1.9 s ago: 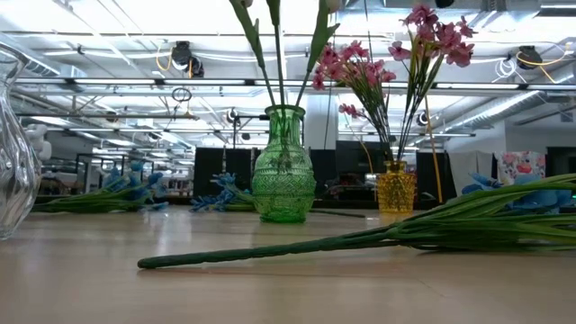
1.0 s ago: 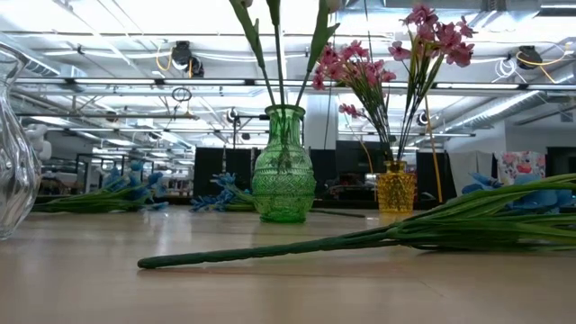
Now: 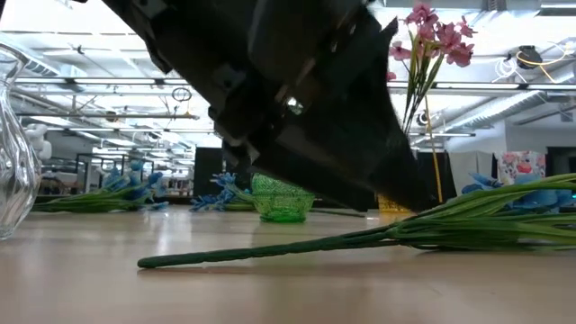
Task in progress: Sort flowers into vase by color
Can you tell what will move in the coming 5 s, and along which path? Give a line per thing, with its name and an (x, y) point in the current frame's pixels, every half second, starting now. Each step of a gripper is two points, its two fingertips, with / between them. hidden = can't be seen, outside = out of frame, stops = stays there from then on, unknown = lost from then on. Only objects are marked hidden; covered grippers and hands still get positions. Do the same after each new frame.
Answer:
blue flower bunch with green stem: (432, 225) (432, 225) (430, 222) (459, 173) hidden hidden hidden hidden hidden hidden hidden
robot's left gripper: (369, 202)/(421, 201) (361, 224)/(400, 229) (355, 243)/(367, 246) (373, 182)/(375, 181) outside outside outside outside outside outside outside

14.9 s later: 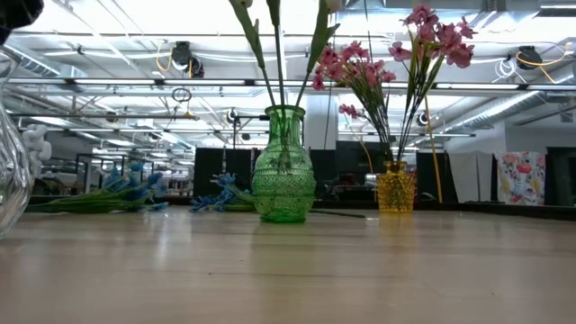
clear glass vase: (9, 154) (9, 154) (5, 165) (14, 154) (17, 148) stops
robot's left gripper: outside outside outside outside outside outside outside outside (165, 44)/(175, 27) (135, 98)/(151, 90) (93, 143)/(115, 141)

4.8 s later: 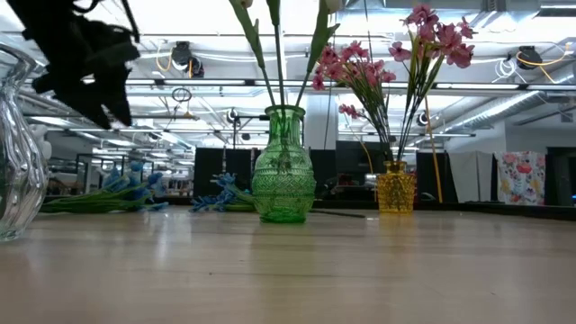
blue flower bunch with green stem: (106, 196) (106, 196) (106, 196) (106, 196) (109, 197) (122, 166) (141, 115) (144, 55) (128, 5) hidden hidden
robot's left gripper: (112, 127)/(131, 123) (72, 161)/(96, 162) (55, 183)/(80, 192) (41, 202)/(64, 214) (46, 209)/(59, 215) (63, 202)/(65, 203) (105, 150)/(106, 150) (146, 61)/(147, 61) outside outside outside

